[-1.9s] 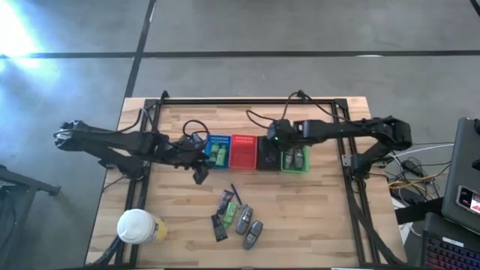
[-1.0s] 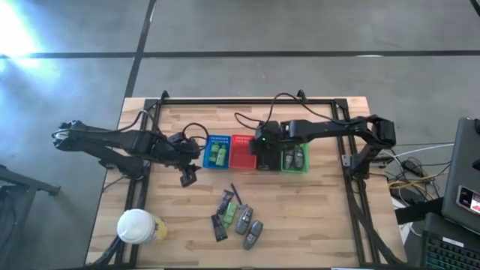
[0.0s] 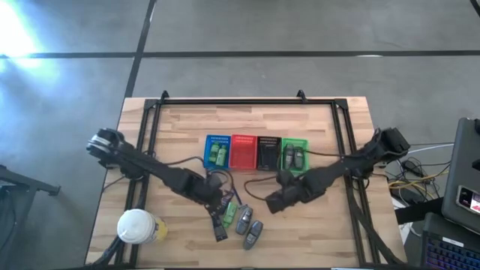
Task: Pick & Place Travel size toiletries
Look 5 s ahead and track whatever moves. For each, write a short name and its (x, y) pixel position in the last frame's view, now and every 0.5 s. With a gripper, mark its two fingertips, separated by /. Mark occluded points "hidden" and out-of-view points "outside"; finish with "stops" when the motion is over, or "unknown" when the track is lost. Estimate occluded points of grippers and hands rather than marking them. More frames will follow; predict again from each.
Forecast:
dark navy tube with white lettering: (224, 202) (224, 202) (224, 202) (229, 198) (236, 190) (243, 185) (247, 183) (247, 182) (266, 163) (258, 159) (254, 158)
robot's left gripper: (212, 197)/(219, 205) (215, 201)/(224, 210) (216, 202)/(220, 209) (220, 197)/(222, 201) (230, 186)/(231, 192) (235, 183)/(236, 189) (237, 182)/(238, 188) (237, 180)/(239, 189) (220, 174)/(224, 187) (203, 169)/(208, 182) (206, 169)/(209, 183)
robot's right gripper: (275, 201)/(286, 195) (278, 205)/(290, 198) (278, 204)/(289, 197) (269, 200)/(277, 196) (250, 184)/(256, 182) (249, 183)/(255, 180) (250, 181)/(252, 180) (252, 180)/(252, 180) (270, 164)/(270, 164) (263, 160)/(263, 160) (258, 163)/(258, 163)

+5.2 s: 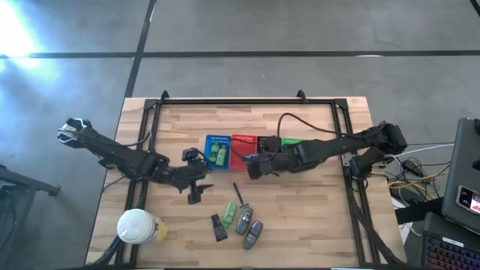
robot's left gripper: (212, 169)/(214, 183) (204, 171)/(207, 184) (200, 169)/(203, 182) (197, 174)/(199, 187) (201, 199)/(206, 209) (208, 212)/(217, 217) (210, 216)/(221, 219) (210, 217)/(218, 219) (213, 213)/(218, 217) (214, 222)/(208, 231) (215, 216)/(204, 226)
robot's right gripper: (258, 159)/(258, 159) (251, 152)/(251, 152) (246, 147)/(246, 147) (245, 153)/(253, 149) (256, 172)/(268, 164) (267, 183)/(277, 175) (270, 183)/(279, 175) (271, 183)/(280, 174) (274, 183)/(282, 175) (275, 188)/(284, 179) (275, 188)/(284, 180)

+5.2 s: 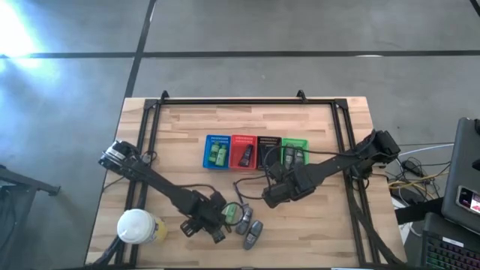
black toiletry tube: (215, 230) (215, 230) (215, 230) (218, 217) (221, 200) (226, 178) (235, 152) (241, 144) (240, 147) (239, 150) (237, 153)
robot's left gripper: (214, 215)/(204, 224) (214, 219)/(207, 226) (213, 221)/(208, 226) (210, 219)/(206, 224) (210, 205)/(210, 211) (220, 183)/(222, 188) (235, 156)/(239, 158) (238, 151)/(242, 151) (235, 150)/(241, 150) (237, 156)/(244, 159) (222, 196)/(229, 201)
robot's right gripper: (274, 188)/(284, 180) (275, 188)/(284, 180) (276, 187)/(284, 180) (277, 191)/(285, 183) (279, 185)/(288, 178) (280, 184)/(289, 177) (283, 177)/(292, 170) (291, 170)/(299, 165) stops

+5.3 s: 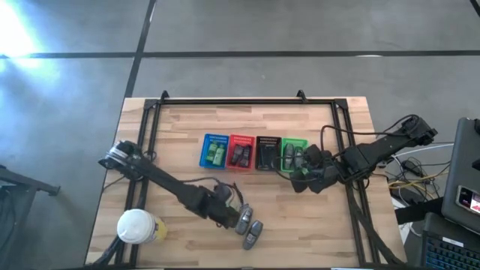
robot's left gripper: (223, 208)/(231, 213) (223, 210)/(234, 219) (225, 210)/(237, 219) (223, 210)/(234, 218) (223, 210)/(234, 219) (225, 209)/(235, 219) (224, 210)/(231, 217) (224, 211)/(229, 215) (216, 170)/(221, 172) (215, 150)/(219, 151) (210, 150)/(220, 152)

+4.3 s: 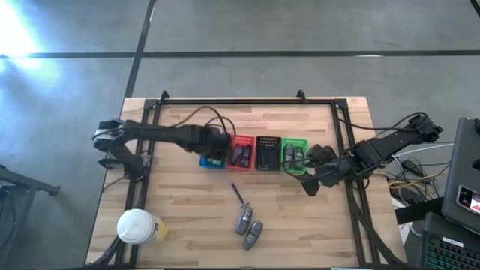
dark disposable razor with silver head: (239, 197) (239, 197) (239, 197) (239, 197) (239, 197) (239, 196) (239, 196) (239, 195) (240, 193) (241, 190) (242, 186)
robot's left gripper: (213, 152)/(218, 153) (211, 150)/(217, 152) (219, 151)/(230, 154) (234, 192)/(239, 203) (247, 200)/(241, 212) (240, 185)/(233, 193) (239, 188)/(233, 194) (237, 189)/(235, 191) (236, 189)/(236, 189) (237, 185)/(236, 185) (237, 182)/(237, 182)
robot's right gripper: (297, 178)/(305, 166) (295, 176)/(305, 165) (296, 177)/(306, 165) (298, 178)/(306, 167) (300, 180)/(309, 168) (304, 174)/(315, 165) stops

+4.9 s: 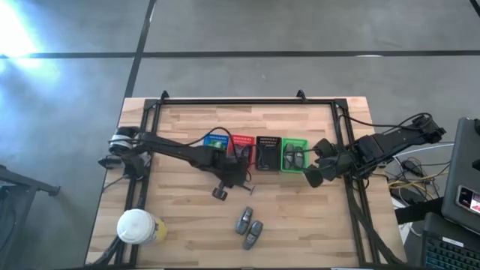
dark disposable razor with silver head: (242, 186) (243, 185) (241, 185) (240, 185) (241, 185) (242, 185) (243, 185) (244, 184) (244, 184) (247, 186) (259, 180)
robot's left gripper: (237, 182)/(237, 183) (237, 181)/(237, 182) (236, 182)/(235, 182) (236, 181)/(235, 182) (237, 181)/(237, 182) (237, 182)/(237, 182) (238, 181)/(238, 182) (239, 180)/(238, 181) (238, 181)/(238, 181) (241, 183)/(241, 184) (255, 178)/(255, 179)
robot's right gripper: (304, 172)/(315, 162) (305, 171)/(315, 162) (304, 172)/(314, 163) (293, 179)/(300, 171) (287, 180)/(291, 175) (288, 180)/(292, 175) (288, 180)/(292, 175) (288, 179)/(291, 175) (289, 178)/(291, 175) (289, 178)/(290, 176) (287, 178)/(290, 170)

